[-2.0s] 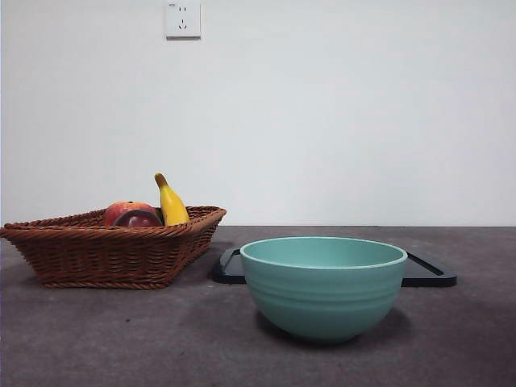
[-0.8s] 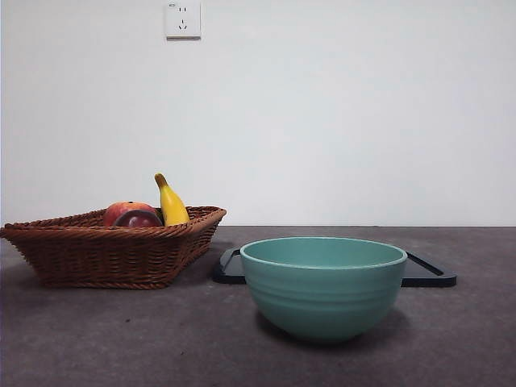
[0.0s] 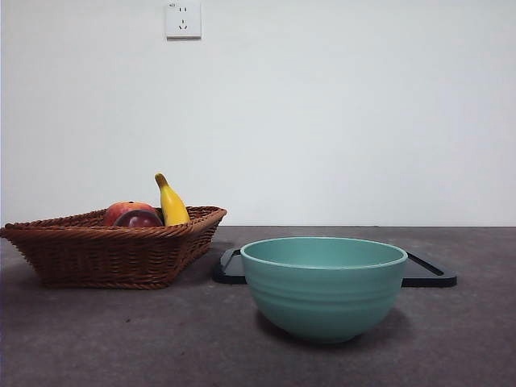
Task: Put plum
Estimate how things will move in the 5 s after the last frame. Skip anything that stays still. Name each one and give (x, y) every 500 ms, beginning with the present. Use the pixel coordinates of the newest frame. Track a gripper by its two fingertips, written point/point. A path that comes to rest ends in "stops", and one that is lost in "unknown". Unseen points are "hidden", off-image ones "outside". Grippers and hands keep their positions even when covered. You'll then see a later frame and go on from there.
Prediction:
dark red plum: (137, 236) (137, 236) (137, 236) (137, 236) (137, 236) (137, 236) (137, 236) (137, 236) (137, 236) (136, 231) (147, 117)
left gripper: outside outside outside outside outside (48, 132)/(106, 102) (85, 179)/(141, 164) (99, 226)/(154, 223) (110, 240)/(164, 240) (115, 240)/(151, 239) (125, 131)/(164, 115)

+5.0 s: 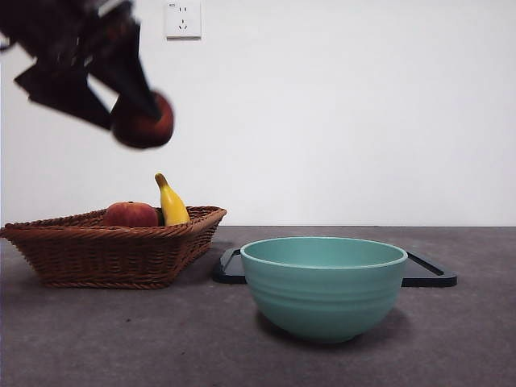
dark red plum: (143, 119) (255, 111) (332, 224) (335, 269) (326, 280) (324, 281) (324, 281) (324, 281) (324, 281) (324, 281) (318, 278)
left gripper: (121, 132)/(159, 117) (229, 134)/(274, 106) (306, 237)/(355, 228) (319, 272)/(363, 270) (316, 247)/(367, 245) (254, 70)/(299, 38) outside outside outside outside outside
right gripper: outside outside outside outside outside outside outside outside (410, 156)/(460, 193) (371, 219)/(413, 232) (350, 264)/(374, 260)

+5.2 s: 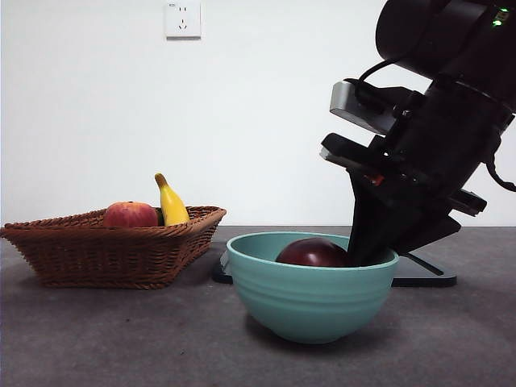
dark red plum: (314, 277) (303, 214) (320, 221) (319, 238) stops
teal ribbed bowl: (312, 285) (300, 219) (318, 226) (317, 243) stops
left gripper: outside outside outside outside outside outside outside outside outside (272, 120)/(315, 96) (302, 201)/(346, 194)
right gripper: (351, 269)/(366, 263) (337, 205)/(351, 204) (350, 215)/(362, 216) (345, 221)/(362, 224) (374, 115)/(400, 124) outside outside (480, 0)/(510, 3) stops

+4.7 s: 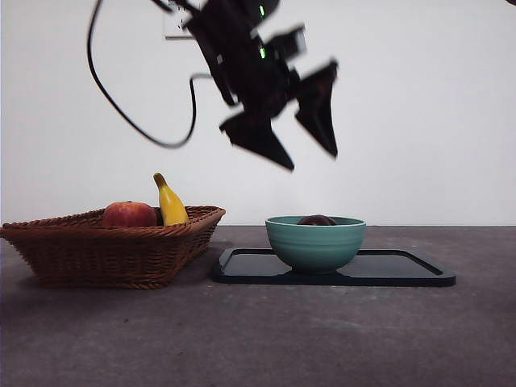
dark red plum: (318, 239) (318, 239) (318, 239) (315, 239) (314, 154) hidden hidden (102, 91) (110, 198) (111, 226) (110, 234)
left gripper: (292, 169)/(335, 156) (308, 220)/(352, 216) (308, 236)/(349, 234) (304, 239)/(339, 238) (301, 154)/(337, 154) outside outside (84, 88)/(128, 86) (98, 191)/(137, 191) (101, 216)/(139, 219) (99, 224)/(136, 228)

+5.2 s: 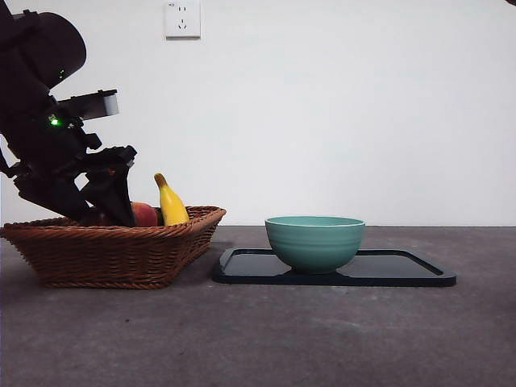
teal ribbed bowl: (315, 244) (315, 244) (315, 244) (315, 244) (315, 244) (315, 244) (315, 244) (315, 244) (315, 244) (315, 244) (319, 231)
left gripper: (97, 225)/(134, 229) (88, 236)/(131, 239) (87, 187)/(131, 186) (82, 103)/(125, 88) (68, 58)/(106, 24) (47, 45)/(82, 1) (48, 43)/(82, 0) stops
right gripper: (480, 0)/(510, 3) (480, 0)/(510, 3) (478, 0)/(508, 1) (472, 0)/(504, 20) (469, 0)/(501, 22) (468, 0)/(499, 22) (468, 0)/(500, 23) (442, 24)/(477, 55) (367, 123)/(406, 139) (343, 214)/(378, 224) (349, 221)/(366, 224)

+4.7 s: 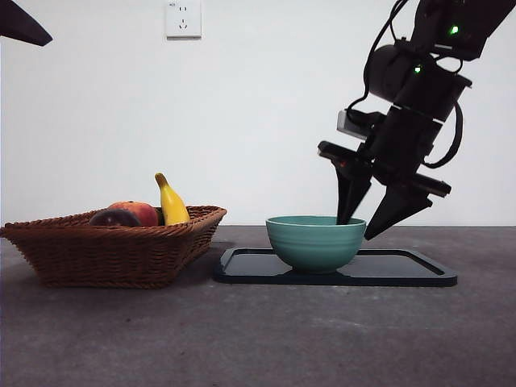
teal ribbed bowl: (315, 244) (322, 217) (346, 73) (347, 170) (337, 269) (337, 292) stops
left gripper: (51, 41)/(84, 0) (51, 41)/(84, 0) (51, 41)/(84, 0) (51, 41)/(84, 0) (49, 42)/(83, 0) (48, 43)/(82, 0) (48, 43)/(82, 0) (48, 43)/(82, 0) (48, 43)/(82, 0) (53, 23)/(69, 0) (56, 10)/(60, 0)
right gripper: (339, 233)/(367, 239) (358, 207)/(367, 208) (385, 63)/(398, 67) (387, 154)/(400, 156) (378, 246)/(393, 244) (365, 266)/(392, 261) (375, 157)/(410, 164) (419, 65)/(456, 79) (456, 0)/(493, 19) (470, 0)/(490, 8) outside

